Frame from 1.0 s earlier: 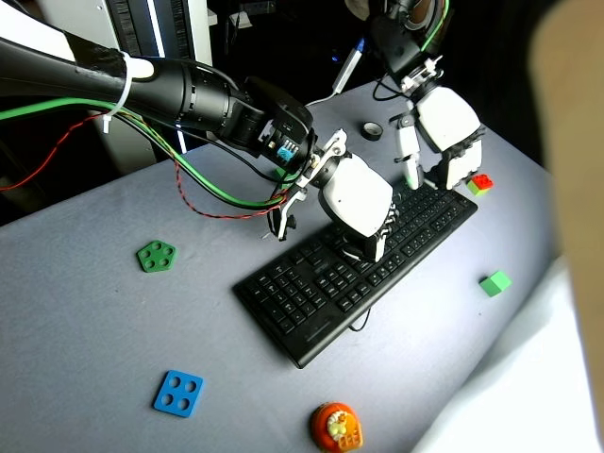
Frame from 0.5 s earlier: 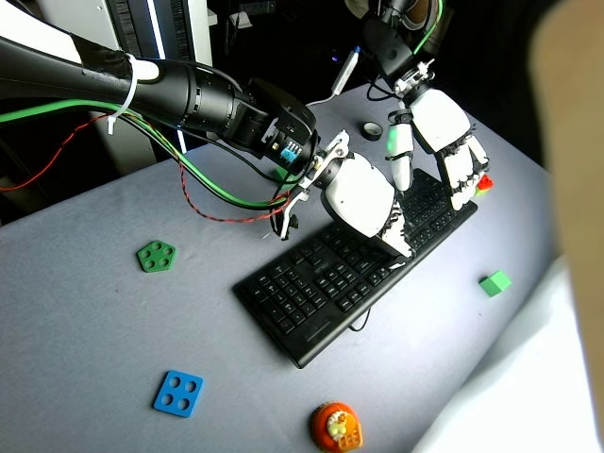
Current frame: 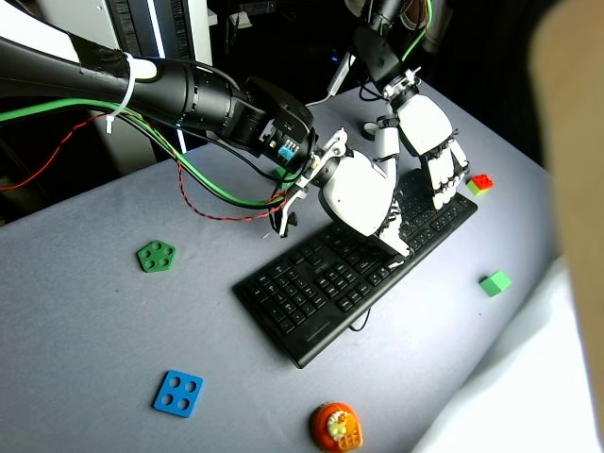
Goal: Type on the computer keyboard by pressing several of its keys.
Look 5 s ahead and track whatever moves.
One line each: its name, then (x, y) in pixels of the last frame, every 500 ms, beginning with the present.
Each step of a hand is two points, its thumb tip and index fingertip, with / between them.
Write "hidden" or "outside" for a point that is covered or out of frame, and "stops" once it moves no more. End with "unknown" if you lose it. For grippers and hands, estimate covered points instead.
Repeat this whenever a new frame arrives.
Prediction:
left white robot hand: (380, 207)/(402, 238) (379, 206)/(397, 237) (377, 205)/(392, 236) (376, 204)/(388, 236) (376, 206)/(390, 239) (376, 207)/(392, 242) (377, 208)/(394, 243) (378, 208)/(396, 245) (381, 210)/(398, 249) (377, 213)/(386, 255) (367, 213)/(377, 255)

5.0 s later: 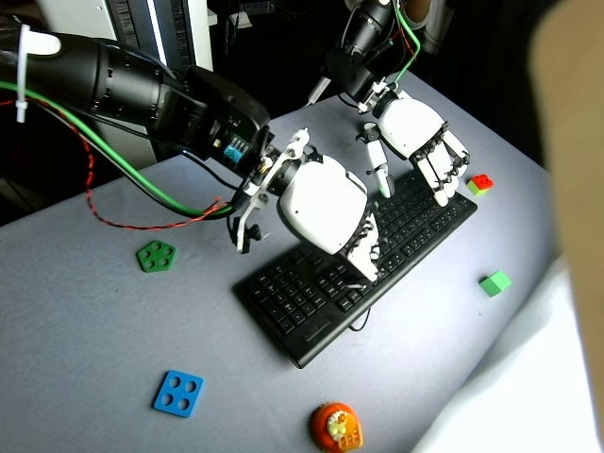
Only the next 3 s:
left white robot hand: (367, 213)/(377, 255) (358, 211)/(371, 249) (353, 210)/(365, 248) (350, 211)/(366, 250) (349, 213)/(366, 254) (347, 216)/(354, 249) (345, 217)/(347, 246)
right white robot hand: (387, 195)/(443, 205) (394, 193)/(443, 205) (393, 194)/(444, 204) (380, 196)/(440, 206) (384, 192)/(444, 210) (393, 186)/(428, 198) (398, 183)/(419, 192)

